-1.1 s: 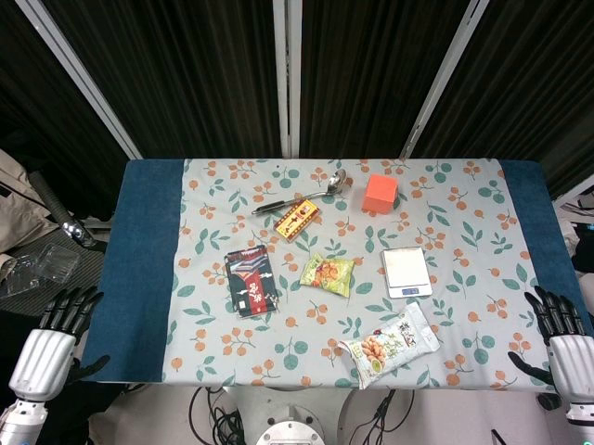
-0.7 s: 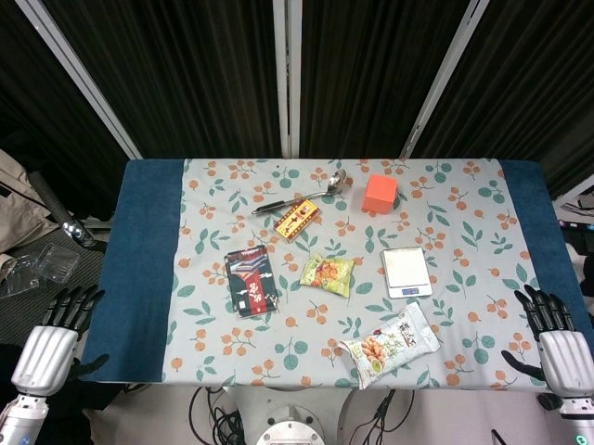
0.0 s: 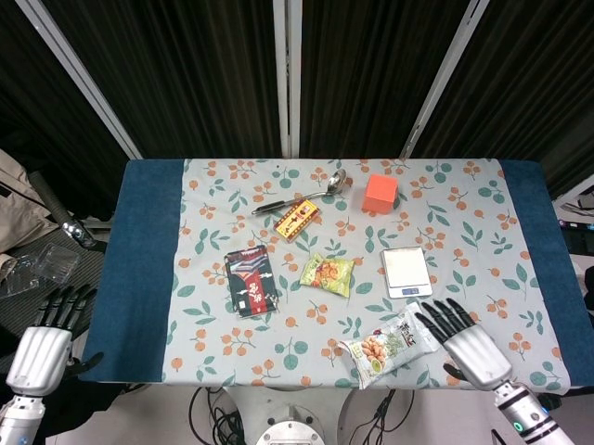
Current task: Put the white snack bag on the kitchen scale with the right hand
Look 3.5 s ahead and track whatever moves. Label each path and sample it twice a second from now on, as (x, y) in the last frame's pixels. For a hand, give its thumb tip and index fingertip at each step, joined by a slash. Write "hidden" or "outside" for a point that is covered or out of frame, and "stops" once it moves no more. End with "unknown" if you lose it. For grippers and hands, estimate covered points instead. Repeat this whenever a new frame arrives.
white snack bag: (390, 345) (390, 345) (390, 345) (395, 339) (407, 308) (413, 267) (407, 260) (402, 262)
left robot hand: (102, 354)/(96, 290) (94, 356)/(85, 292) (89, 358)/(78, 294) stops
right robot hand: (444, 365)/(416, 314) (411, 369)/(370, 326) (398, 368)/(359, 326) (396, 356)/(373, 330) (403, 322)/(387, 297) (408, 281)/(394, 254) (403, 272)/(388, 241) (398, 269)/(383, 229)

